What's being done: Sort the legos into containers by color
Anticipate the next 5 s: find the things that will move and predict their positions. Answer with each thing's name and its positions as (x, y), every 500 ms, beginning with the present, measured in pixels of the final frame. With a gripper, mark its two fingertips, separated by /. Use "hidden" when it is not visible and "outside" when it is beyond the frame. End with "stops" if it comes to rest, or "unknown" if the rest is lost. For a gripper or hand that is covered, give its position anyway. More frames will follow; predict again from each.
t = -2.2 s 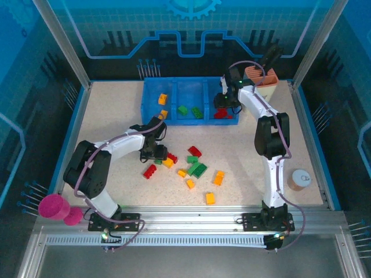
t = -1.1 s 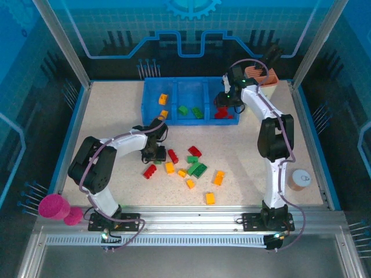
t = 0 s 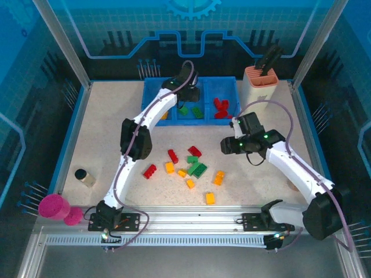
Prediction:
red brick: (195, 152) (195, 152) (195, 152) (195, 152) (196, 152) (199, 150) (220, 136) hidden (230, 103) hidden hidden
robot's left gripper: (189, 96)/(195, 96) (190, 103)/(197, 103) (190, 105)/(200, 105) (187, 84)/(199, 86) (175, 92)/(188, 94) (164, 122)/(176, 125) (167, 135)/(178, 141) (177, 143)/(185, 154) (181, 149)/(187, 161) (184, 153)/(188, 165) (185, 154)/(189, 166)
robot's right gripper: (224, 147)/(235, 145) (214, 159)/(226, 157) (204, 152)/(215, 150) (190, 151)/(200, 147) (191, 153)/(202, 148) (194, 152)/(200, 149) (216, 133)/(222, 132) (232, 103)/(239, 102) (225, 101)/(231, 100) (223, 105)/(229, 104) (222, 110)/(229, 108)

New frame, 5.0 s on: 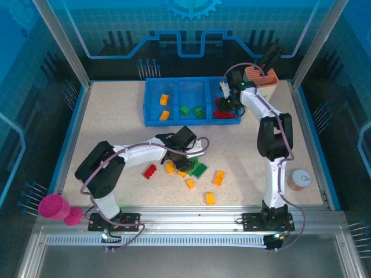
small green brick: (193, 160) (193, 160) hidden hidden hidden hidden hidden hidden (199, 104) stops
long green brick: (200, 170) (201, 171) (202, 172) (204, 173) stops
robot's left gripper: (185, 154)/(189, 166) (187, 154)/(190, 165) (190, 159)/(191, 164) (191, 151)/(193, 155) (187, 102)/(191, 105) (194, 96)/(198, 98) (194, 100)/(198, 102) (193, 99)/(199, 102) (186, 71)/(196, 76) (152, 72)/(167, 76) (139, 80)/(156, 84)
robot's right gripper: (222, 110)/(229, 108) (221, 110)/(229, 108) (223, 104)/(231, 102) (226, 109)/(234, 107) (227, 120)/(238, 119) (223, 139)/(233, 137) (214, 144)/(224, 141) (202, 144)/(212, 140) (178, 148)/(187, 142) (166, 154)/(176, 148) (175, 155)/(179, 153)

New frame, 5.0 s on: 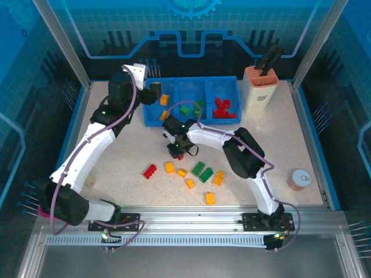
red brick: (179, 154) (185, 155) hidden (222, 101) (220, 100) (219, 99) (218, 98) stops
red brick: (150, 171) (150, 171) (150, 171) (150, 171) (150, 171) (150, 171) (150, 171) (150, 171) (150, 171) (149, 171) (154, 162)
robot's left gripper: (140, 80)/(157, 84) (135, 83)/(152, 86) (136, 86)/(154, 88) (128, 89)/(147, 92) (123, 102)/(144, 106) (123, 103)/(144, 107) (122, 102)/(145, 107) (108, 110)/(133, 115) (98, 127)/(124, 132) (98, 132)/(125, 138) (99, 130)/(125, 137)
robot's right gripper: (175, 155)/(179, 153) (183, 156)/(187, 153) (200, 128)/(204, 125) (217, 98)/(221, 96) (215, 97)/(219, 96) (215, 98)/(222, 95) (214, 88)/(225, 84) (169, 155)/(172, 141) (154, 179)/(148, 163) (150, 181)/(144, 167) (151, 176)/(149, 172)

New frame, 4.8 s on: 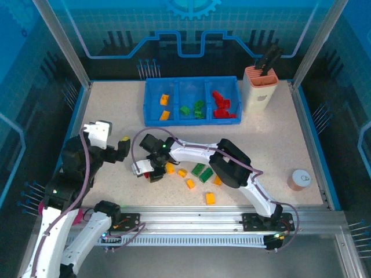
red brick: (149, 171) (171, 131) (185, 107) hidden hidden (225, 97) stops
robot's left gripper: (99, 131)/(125, 137) (100, 129)/(126, 135) (108, 124)/(132, 131) (113, 123)/(136, 129) (125, 136)/(146, 139) (149, 155)/(167, 159) (161, 163)/(177, 168) (169, 164)/(178, 166) (169, 165)/(178, 166) (168, 165)/(174, 166) (152, 122)/(159, 122)
robot's right gripper: (151, 180)/(147, 171) (160, 160)/(160, 156) (204, 99)/(207, 96) (221, 92)/(225, 90) (223, 94)/(228, 92) (222, 95)/(229, 92) (222, 84)/(232, 81) (226, 90)/(237, 87) (227, 92)/(238, 88) (227, 92)/(238, 88) (227, 105)/(238, 101)

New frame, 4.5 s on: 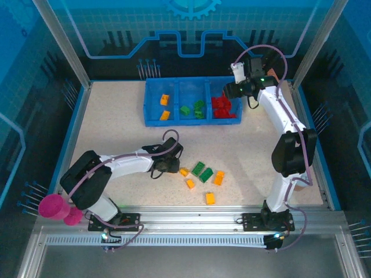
yellow brick: (171, 168) hidden hidden hidden (160, 109) (159, 110) hidden (159, 110) stops
robot's left gripper: (168, 165)/(175, 166) (153, 125)/(160, 125) (156, 96)/(163, 97) (155, 99)/(161, 99) (155, 105)/(165, 105) (152, 89)/(166, 89) (180, 109)/(194, 114) (214, 158)/(227, 166) (214, 170)/(227, 178) (214, 172)/(228, 179) (215, 176)/(226, 183)
robot's right gripper: (227, 92)/(238, 88) (227, 104)/(238, 100) (227, 129)/(240, 127) (230, 142)/(244, 140) (229, 143)/(243, 141) (229, 141)/(243, 138) (236, 130)/(257, 127) (252, 126)/(274, 128) (250, 130)/(272, 132) (248, 131)/(270, 133) (247, 131)/(269, 133)

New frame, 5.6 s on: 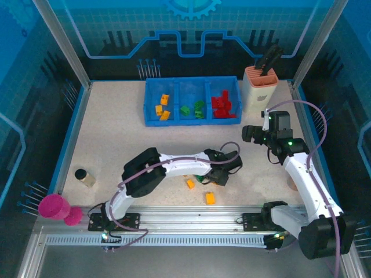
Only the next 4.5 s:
long yellow brick: (216, 179) hidden hidden (158, 101) stops
long green brick: hidden hidden (192, 165) (192, 165) (192, 165) (192, 165) (192, 165) hidden hidden (189, 146)
robot's left gripper: (214, 176)/(219, 179) (199, 137)/(205, 138) (154, 96)/(160, 95) (154, 102)/(159, 101) (152, 102)/(160, 101) (152, 97)/(162, 96) (149, 92)/(159, 91) (147, 92)/(158, 91) (133, 92)/(149, 90) (108, 118)/(132, 122)
robot's right gripper: (247, 131)/(268, 132) (247, 131)/(268, 133) (237, 136)/(257, 137) (211, 159)/(229, 160) (199, 163)/(217, 166) (191, 166)/(206, 168) (192, 174)/(205, 173) (199, 172)/(206, 170) (200, 115)/(206, 112) (191, 99)/(195, 96)

